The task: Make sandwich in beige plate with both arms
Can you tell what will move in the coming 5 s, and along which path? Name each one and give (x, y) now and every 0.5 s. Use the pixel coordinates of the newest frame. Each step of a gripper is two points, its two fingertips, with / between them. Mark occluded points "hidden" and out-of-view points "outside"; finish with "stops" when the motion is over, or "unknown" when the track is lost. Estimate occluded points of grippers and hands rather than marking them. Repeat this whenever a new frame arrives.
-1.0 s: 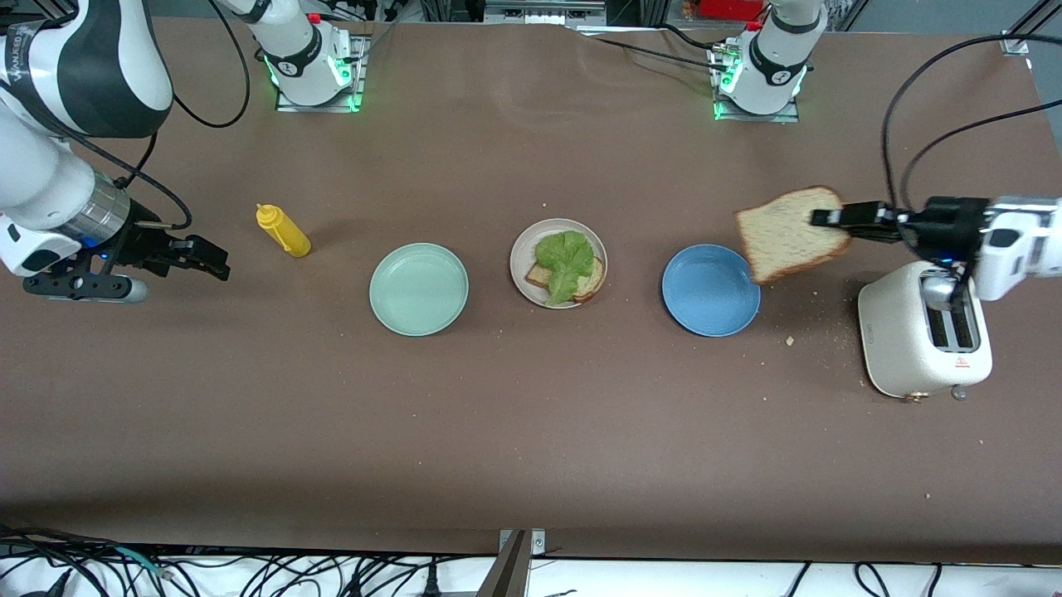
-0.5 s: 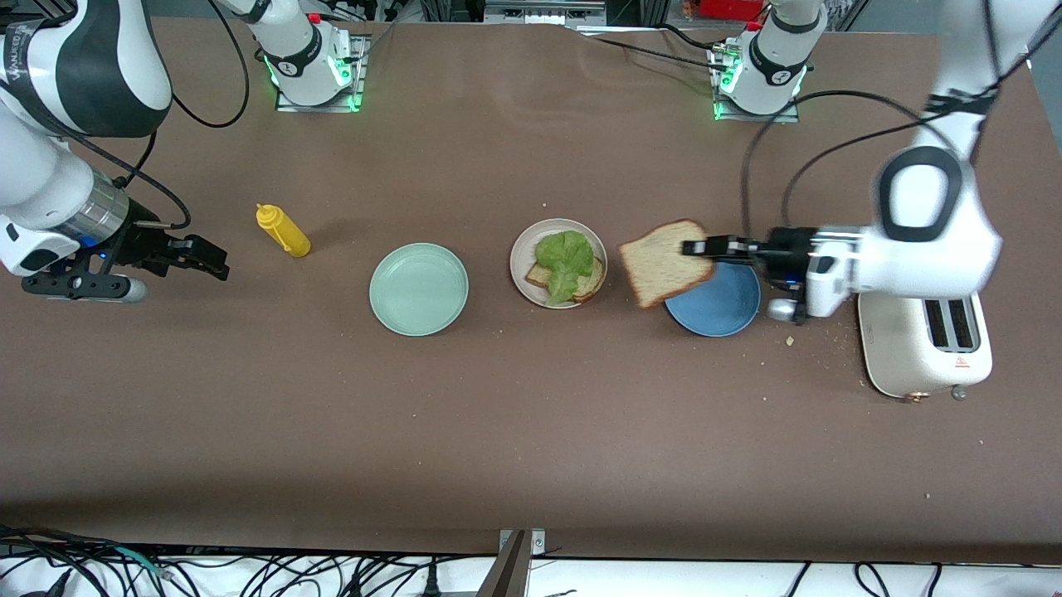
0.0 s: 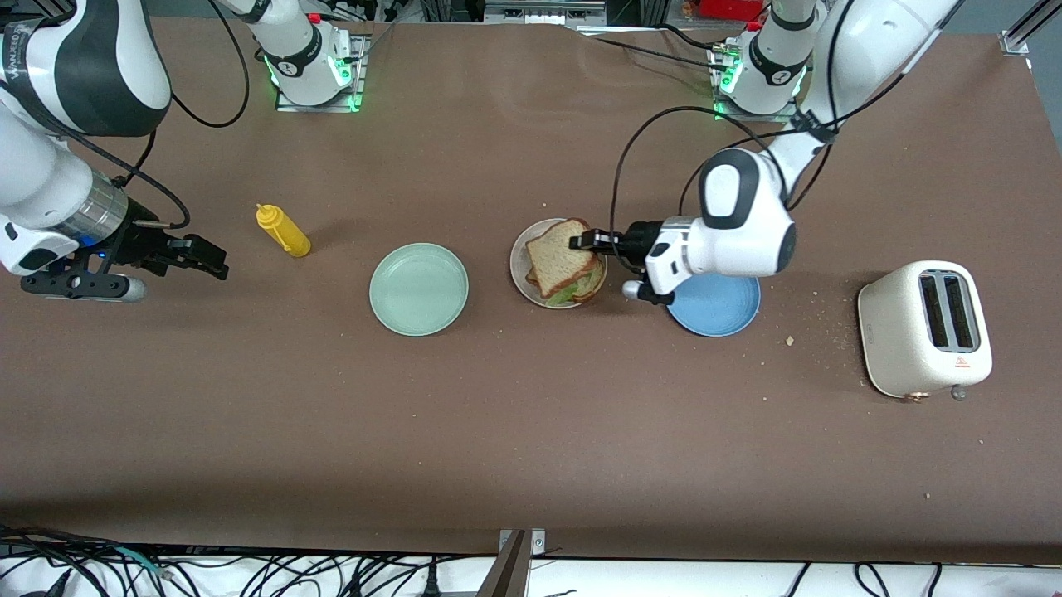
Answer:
robot's left gripper: (572, 243)/(574, 243) (559, 234)/(562, 235) (559, 235)/(581, 242) (604, 254)/(634, 263) (713, 262)/(756, 268) (798, 265)/(854, 271) (852, 236)/(919, 243) (870, 214)/(943, 220) (887, 196)/(959, 199) (893, 192)/(965, 194) (893, 190)/(965, 193)

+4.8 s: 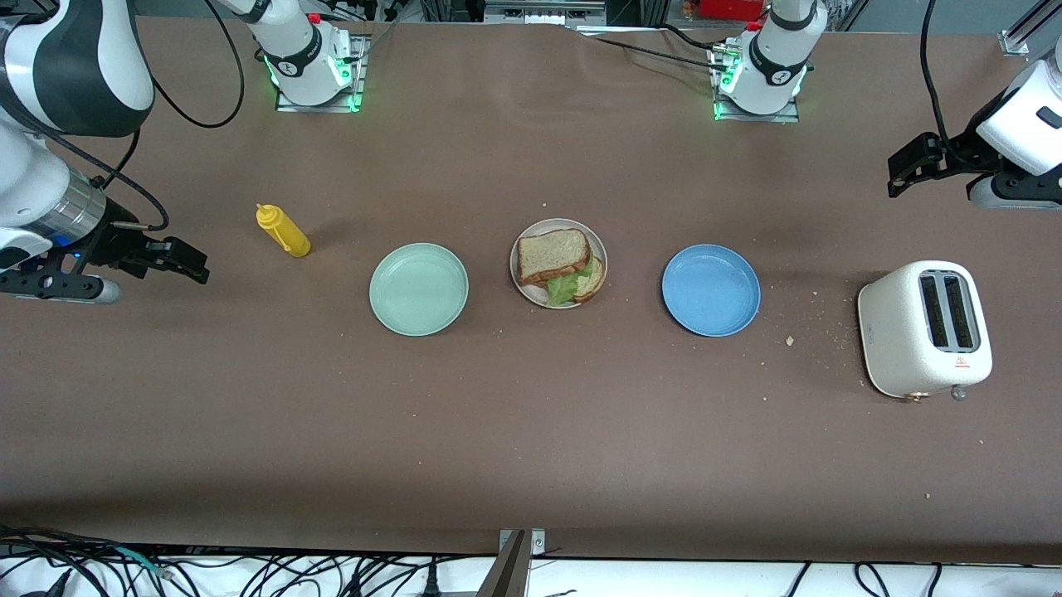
robot's left gripper: (893, 190)/(965, 193) (893, 190)/(965, 193) (892, 190)/(964, 193) (891, 188)/(963, 191) (888, 188)/(960, 191) (885, 187)/(957, 191) (875, 185)/(947, 191) (877, 178)/(949, 183) (884, 177)/(956, 181) (891, 167)/(964, 171) unknown
robot's right gripper: (146, 273)/(202, 278) (145, 272)/(202, 277) (157, 277)/(213, 282) (147, 281)/(204, 287) (138, 273)/(195, 281) (140, 272)/(196, 280) (156, 277)/(211, 285) (157, 277)/(212, 286) (154, 287)/(209, 296) (151, 289)/(207, 299) unknown

